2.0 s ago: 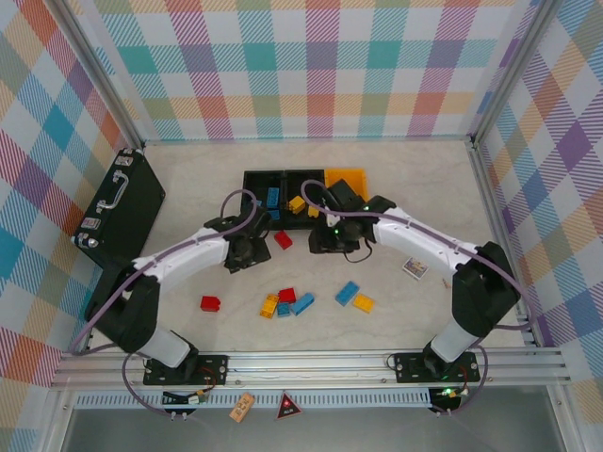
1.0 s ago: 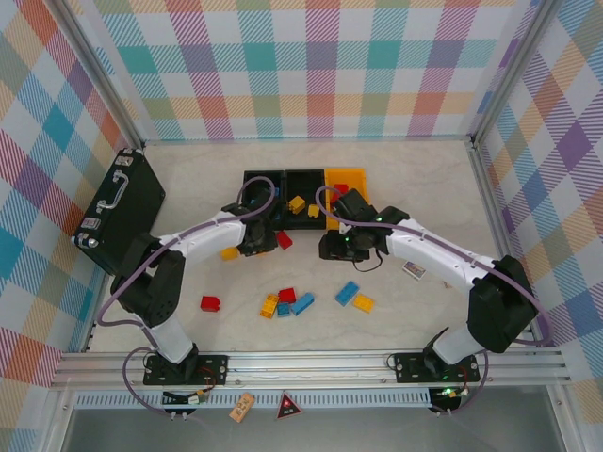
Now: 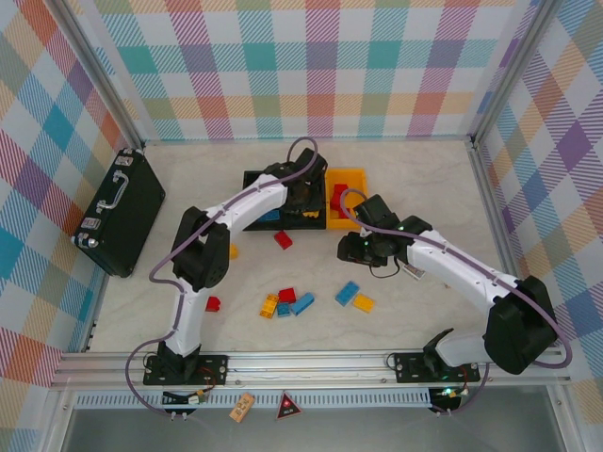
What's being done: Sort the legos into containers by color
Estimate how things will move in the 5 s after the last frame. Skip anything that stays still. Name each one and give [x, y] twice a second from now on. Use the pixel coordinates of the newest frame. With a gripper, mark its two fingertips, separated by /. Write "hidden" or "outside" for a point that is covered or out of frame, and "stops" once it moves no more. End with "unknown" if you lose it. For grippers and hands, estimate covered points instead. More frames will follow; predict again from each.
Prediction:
long blue lego brick: [347, 293] [347, 293] [347, 293] [347, 293] [343, 292] [331, 281] [314, 257] [293, 234] [272, 211] [260, 207] [258, 207]
robot's left gripper: [303, 207]/[312, 206] [297, 209]/[313, 208] [292, 217]/[309, 216] [283, 241]/[300, 239] [279, 247]/[296, 244] [272, 252]/[289, 249] [251, 262]/[269, 257] [232, 275]/[250, 268] [223, 278]/[242, 270] [221, 280]/[241, 271] [205, 294]/[230, 278]
robot's right gripper: [343, 254]/[357, 257] [344, 256]/[359, 259] [347, 264]/[365, 268] [343, 282]/[362, 288] [334, 286]/[351, 290] [331, 279]/[339, 280] [308, 240]/[315, 241] [274, 199]/[281, 200] [264, 197]/[271, 198] [262, 196]/[274, 198] [282, 209]/[296, 209]

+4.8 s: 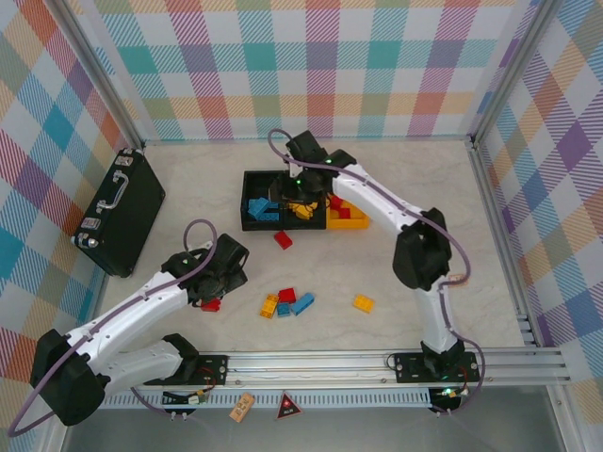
red lego brick: [210, 303] [210, 303] [211, 304] [222, 281] [270, 245] [320, 215] [347, 206] [352, 209] stops
robot's left gripper: [213, 287]/[235, 276] [198, 312]/[221, 289] [201, 311]/[217, 289] [213, 286]/[221, 277] [264, 240]/[273, 235] [320, 211]/[330, 208] [343, 201]/[354, 198] [342, 206]/[359, 202] [333, 212]/[351, 208] [305, 253]/[323, 250] [302, 255]/[320, 252]
robot's right gripper: [274, 200]/[287, 201] [295, 233]/[309, 234] [298, 235]/[312, 236] [303, 238]/[316, 239] [332, 242]/[345, 245] [367, 245]/[381, 251] [376, 251]/[390, 258] [380, 250]/[394, 257] [374, 253]/[389, 261] [359, 269]/[377, 275] [351, 298]/[370, 300]

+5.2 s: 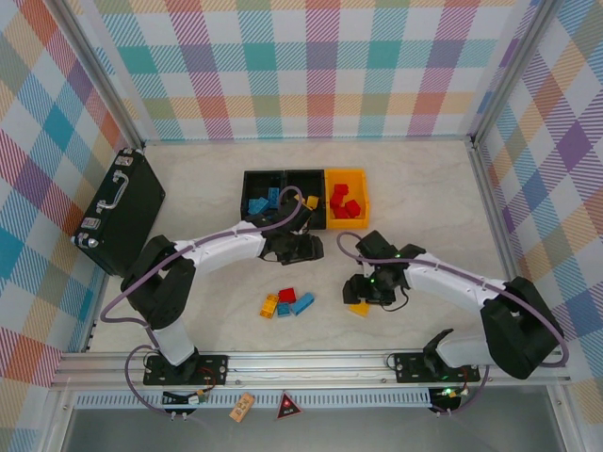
yellow lego brick: [359, 307] [360, 305] [360, 305] [353, 294] [326, 251] [312, 209] [311, 194] stops
robot's left gripper: [301, 258]/[318, 254] [298, 258]/[316, 255] [296, 261]/[313, 258] [293, 260]/[310, 256] [271, 256]/[288, 250] [260, 255]/[277, 247] [255, 257]/[273, 249] [249, 256]/[268, 247] [224, 253]/[244, 241] [220, 253]/[242, 244] [222, 253]/[233, 249]
robot's right gripper: [348, 301]/[367, 302] [352, 300]/[373, 299] [351, 303]/[371, 301] [350, 295]/[359, 294] [321, 250]/[330, 249] [305, 201]/[314, 201] [303, 191]/[316, 191] [304, 189]/[320, 189] [313, 216]/[328, 216] [306, 243]/[320, 243] [306, 245]/[320, 245]

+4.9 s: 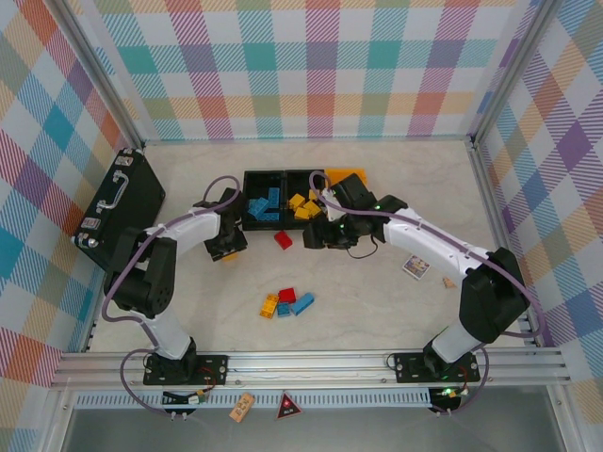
yellow lego brick: [228, 253] [233, 247] [273, 214] [285, 207] [296, 201] [305, 196] stops
robot's left gripper: [220, 254]/[234, 249] [229, 246]/[241, 242] [269, 211]/[281, 208] [292, 192]/[304, 189] [297, 184]/[310, 182] [294, 186]/[312, 183] [281, 212]/[300, 210] [278, 243]/[300, 239] [274, 243]/[298, 238] [279, 241]/[291, 238] [276, 247]/[286, 245]
robot's right gripper: [305, 244]/[320, 244] [306, 244]/[321, 244] [324, 241]/[339, 242] [337, 245]/[352, 248] [343, 246]/[359, 249] [343, 248]/[359, 251] [336, 254]/[351, 256] [327, 258]/[343, 260] stops

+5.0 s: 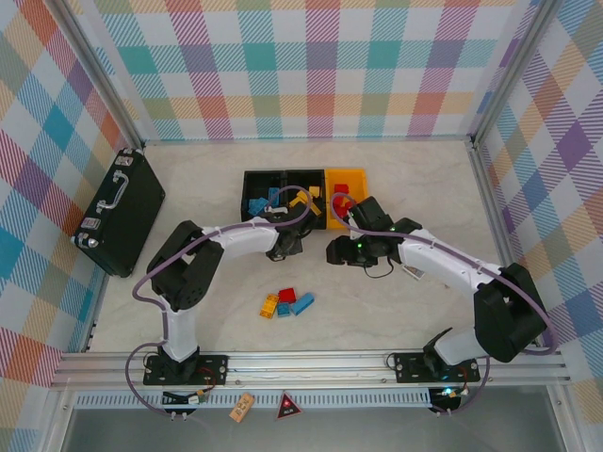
robot's left gripper: [276, 247]/[286, 245] [279, 245]/[288, 244] [313, 221]/[322, 221] [342, 211]/[351, 211] [346, 201]/[356, 199] [343, 199]/[358, 195] [340, 211]/[356, 209] [302, 244]/[320, 242] [267, 270]/[287, 266] [236, 287]/[255, 276] [228, 291]/[246, 278]
robot's right gripper: [330, 258]/[346, 259] [331, 256]/[347, 257] [351, 246]/[366, 250] [370, 248]/[386, 255] [374, 254]/[390, 261] [375, 254]/[391, 261] [368, 254]/[383, 261] [339, 260]/[355, 263] [309, 284]/[327, 280] [286, 292]/[303, 285] [279, 299]/[296, 291]

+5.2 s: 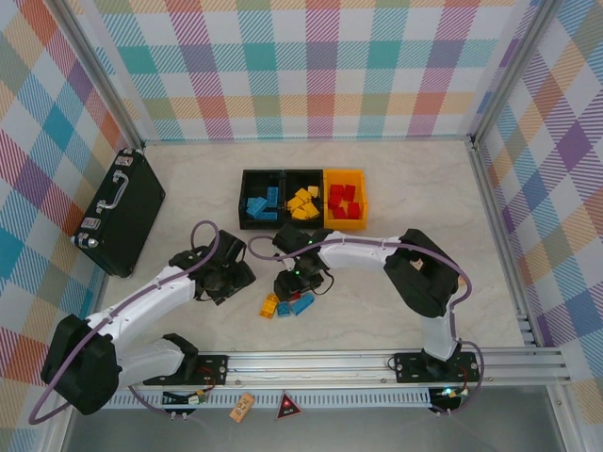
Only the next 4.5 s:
red lego brick: [291, 294] [308, 264] [326, 235] [343, 205] stops
robot's left gripper: [228, 291]/[247, 279] [231, 290]/[250, 279] [249, 272]/[268, 262] [263, 264]/[282, 256] [263, 264]/[283, 257] [264, 264]/[284, 256] [262, 277]/[283, 272] [259, 296]/[282, 294] [257, 301]/[279, 300] [259, 302]/[268, 302]
robot's right gripper: [283, 297]/[299, 290] [298, 275]/[308, 272] [323, 234]/[334, 234] [333, 202]/[344, 204] [333, 204]/[349, 207] [336, 199]/[353, 202] [341, 228]/[358, 231] [339, 245]/[356, 248] [335, 244]/[352, 247] [334, 246]/[350, 249]

